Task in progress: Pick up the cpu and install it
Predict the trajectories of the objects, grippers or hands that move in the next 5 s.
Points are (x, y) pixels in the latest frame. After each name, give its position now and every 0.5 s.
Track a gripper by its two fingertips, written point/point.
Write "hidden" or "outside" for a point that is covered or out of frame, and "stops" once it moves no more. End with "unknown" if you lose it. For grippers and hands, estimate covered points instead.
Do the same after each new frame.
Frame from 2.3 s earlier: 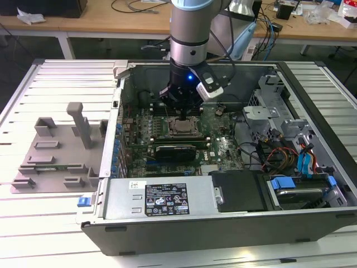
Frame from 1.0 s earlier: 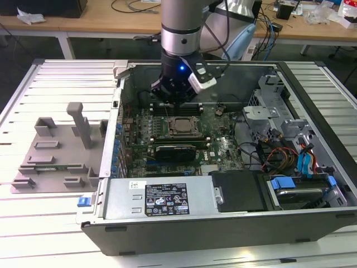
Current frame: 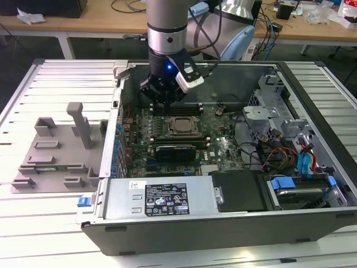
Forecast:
thin silver CPU socket lever: (166, 112) (166, 112) (166, 112) (166, 112) (171, 111) (176, 111) (179, 112) stops
thin metal CPU retention lever: (194, 126) (194, 126) (194, 126) (194, 126) (194, 126) (193, 127) (186, 130) stops
gripper: (167, 113)/(167, 113) (164, 113)/(164, 113) (161, 109)/(161, 109) (160, 105)/(160, 105) (165, 105)/(165, 105) (173, 105)/(172, 105) (173, 106)/(173, 106) (174, 107)/(174, 108) (174, 108)/(174, 108) (176, 109)/(176, 109) (181, 110)/(181, 110)

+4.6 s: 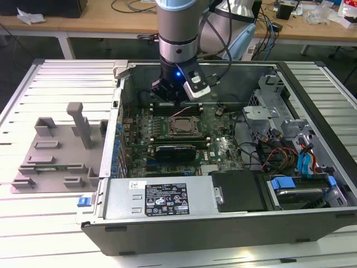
gripper: (177, 109)/(177, 109) (182, 110)/(182, 110) (187, 110)/(186, 110) (186, 108)/(186, 108) (185, 110)/(185, 110) (185, 112)/(184, 112) stops

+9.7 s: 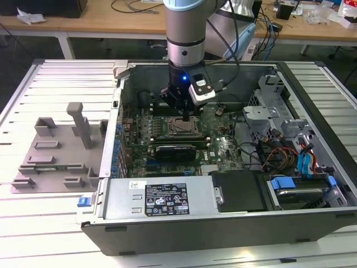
gripper: (186, 120)/(186, 120) (187, 120)/(186, 120) (186, 118)/(186, 118) (186, 119)/(185, 119) (185, 119)/(185, 119) (185, 119)/(185, 119) (185, 119)/(185, 119) (186, 120)/(186, 120) (187, 127)/(187, 127) (187, 129)/(187, 129) (185, 130)/(185, 130)

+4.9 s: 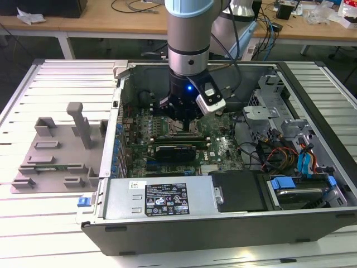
gripper: (186, 129)/(185, 129) (182, 130)/(182, 130) (181, 131)/(181, 131) (180, 132)/(180, 132) (180, 132)/(180, 132) (180, 133)/(180, 133) (180, 133)/(180, 133) (179, 134)/(178, 134) (177, 134)/(177, 134) (174, 135)/(173, 135) (172, 136)/(171, 136)

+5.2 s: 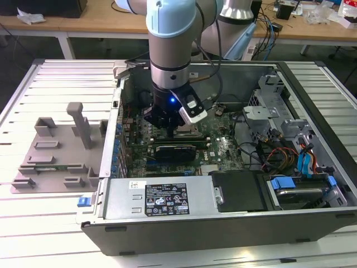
gripper: (171, 135)/(171, 135) (170, 136)/(170, 137) (169, 135)/(169, 135) (168, 135)/(167, 135) (167, 134)/(167, 134) (168, 128)/(167, 128) (171, 124)/(170, 124) (180, 124)/(180, 124) (183, 120)/(182, 120) (186, 122)/(186, 122) (186, 118)/(186, 118)

